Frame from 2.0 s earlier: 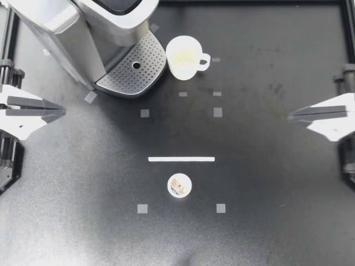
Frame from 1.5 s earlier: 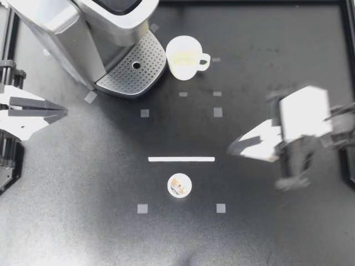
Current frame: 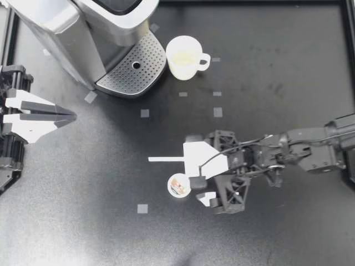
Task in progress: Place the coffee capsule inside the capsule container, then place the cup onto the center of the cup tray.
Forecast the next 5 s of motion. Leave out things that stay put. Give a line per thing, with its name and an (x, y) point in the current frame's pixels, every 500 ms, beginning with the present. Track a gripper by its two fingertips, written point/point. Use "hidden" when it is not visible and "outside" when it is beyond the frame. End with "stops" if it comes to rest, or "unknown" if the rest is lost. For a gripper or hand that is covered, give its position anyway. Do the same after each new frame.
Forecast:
coffee capsule: (180, 186) (180, 186) (180, 186) (180, 186) (181, 184) (194, 171) (220, 153) (241, 144) stops
robot's left gripper: (74, 117)/(73, 122) (73, 118)/(73, 123) (72, 117)/(72, 122) (72, 117)/(71, 122) (72, 117)/(72, 122) (120, 95)/(120, 100) (149, 66)/(150, 71) (152, 55)/(153, 59) (147, 50)/(148, 54) (142, 38)/(142, 41) (137, 29)/(138, 32)
robot's right gripper: (200, 202)/(196, 160) (189, 205)/(186, 163) (183, 206)/(180, 165) (179, 206)/(177, 166) (178, 199)/(176, 173) (190, 181)/(192, 154) (219, 162)/(222, 137) (243, 156)/(244, 129) (250, 155)/(251, 128) (248, 156)/(248, 129) (246, 155)/(247, 128)

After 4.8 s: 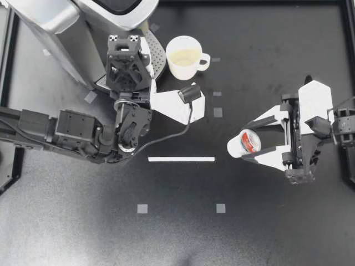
coffee capsule: (244, 144) (243, 144) (241, 144) (240, 144) (239, 143) (233, 140) (209, 60) (174, 18) (153, 8) (147, 8) (141, 11)
silver coffee machine lid: (118, 9) (116, 8) (112, 3) (109, 2) (107, 1) (99, 1) stops
robot's left gripper: (137, 32)/(138, 35) (136, 20)/(136, 23) outside outside outside outside outside outside stops
robot's right gripper: (247, 156)/(247, 129) (245, 155)/(246, 128) (243, 155)/(244, 128) (242, 155)/(244, 128) (241, 154)/(242, 128) (237, 152)/(239, 125) (214, 81)/(220, 51) (173, 27)/outside (150, 16)/outside (145, 19)/outside (138, 23)/outside

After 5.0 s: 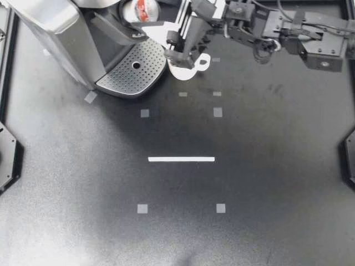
silver coffee machine lid: (97, 1) (97, 1) (97, 1) (97, 1) (97, 1) (100, 1) (106, 2) (111, 3) (114, 5) (118, 9) (118, 9)
robot's left gripper: outside outside outside outside outside outside outside outside outside (120, 6)/(123, 9) outside
robot's right gripper: (138, 23)/outside (133, 28)/outside (131, 28)/outside (143, 58)/(157, 8) (189, 85)/(196, 45) (205, 84)/(212, 45) (208, 84)/(215, 46) (208, 84)/(215, 46) (209, 82)/(216, 44) (210, 88)/(216, 50) (213, 70)/(222, 35)

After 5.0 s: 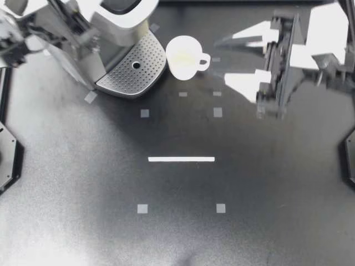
white cup: (185, 58) (185, 58) (185, 58) (185, 58) (185, 58) (185, 58) (185, 58) (183, 57) (173, 56) (163, 55) (155, 55)
robot's left gripper: outside outside (58, 16)/(61, 20) (55, 21)/(57, 26) (57, 21)/(59, 25) (56, 19)/(59, 24) (56, 18)/(59, 23) (57, 18)/(60, 22) stops
robot's right gripper: (213, 70)/(222, 35) (225, 31)/outside (219, 44)/(224, 16) (209, 55)/(213, 31) (208, 61)/(212, 38) (207, 62)/(211, 39) (206, 68)/(209, 45) (204, 63)/(206, 51) (203, 61)/(204, 55) (192, 64)/(193, 57) (173, 57)/(173, 50)

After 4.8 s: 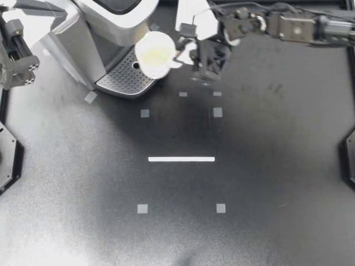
white cup: (157, 55) (151, 54) (145, 54) (140, 53) stops
robot's left gripper: (58, 15)/(61, 20) (58, 16)/(61, 20) (58, 16)/(61, 20) (59, 16)/(61, 20) (60, 17)/(63, 21) outside outside outside outside outside outside
robot's right gripper: (178, 58)/(179, 51) (168, 55)/(169, 48) (162, 57)/(163, 51) (161, 56)/(162, 49) (156, 67)/(161, 40) (182, 71)/(188, 42) (193, 77)/(201, 46) stops

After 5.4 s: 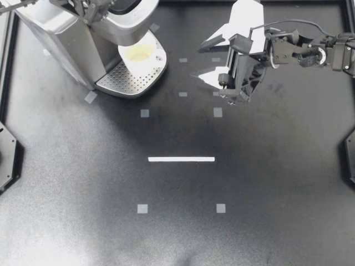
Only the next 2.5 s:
robot's left gripper: outside outside outside outside outside (130, 23)/(132, 28)
robot's right gripper: (195, 77)/(203, 46) (195, 76)/(202, 45) (195, 77)/(203, 46) (196, 77)/(204, 46) (194, 79)/(202, 48) (197, 84)/(205, 51)

